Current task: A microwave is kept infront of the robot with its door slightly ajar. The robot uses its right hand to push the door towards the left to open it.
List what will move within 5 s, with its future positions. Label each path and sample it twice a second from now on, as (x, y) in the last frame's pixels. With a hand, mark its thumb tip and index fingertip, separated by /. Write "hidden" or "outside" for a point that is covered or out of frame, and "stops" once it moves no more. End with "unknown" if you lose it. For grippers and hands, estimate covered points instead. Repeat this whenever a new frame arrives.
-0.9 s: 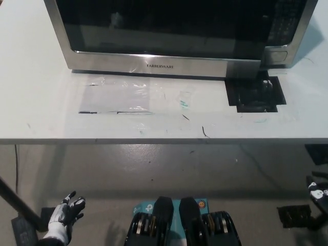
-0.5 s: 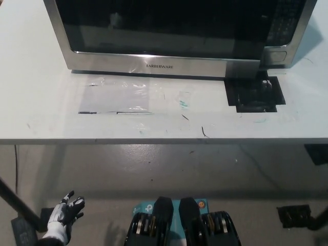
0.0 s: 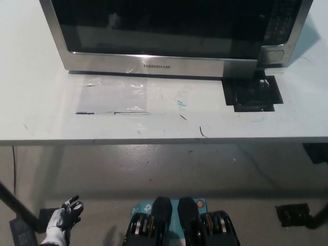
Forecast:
microwave door: (156, 29) (160, 28) (160, 27) (159, 27) (159, 27) (154, 26) (153, 32) (155, 45) (154, 57) (151, 65) (152, 67)
left robot hand: (80, 219)/(78, 197) (79, 218)/(75, 196) (79, 219)/(75, 196) (79, 220)/(74, 198) (79, 223)/(73, 201) (79, 226)/(75, 204) (79, 227)/(75, 204) (79, 227)/(73, 205) (79, 229)/(73, 206) stops
right robot hand: outside (309, 35)/(320, 20) (282, 40)/(301, 16) (268, 43)/(292, 13) (265, 38)/(287, 10) (253, 33)/(275, 6) (251, 47)/(274, 17) (240, 91)/(271, 52) (228, 139)/(255, 93) (217, 164)/(239, 116) (225, 170)/(245, 124)

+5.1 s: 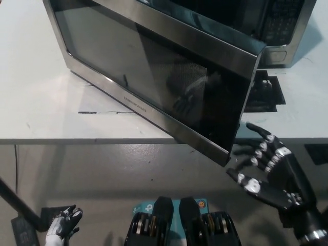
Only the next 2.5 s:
right robot hand: (228, 171)/(247, 125) (301, 199)/(307, 184) (323, 227)/(327, 213) (322, 221)/(327, 208) stops

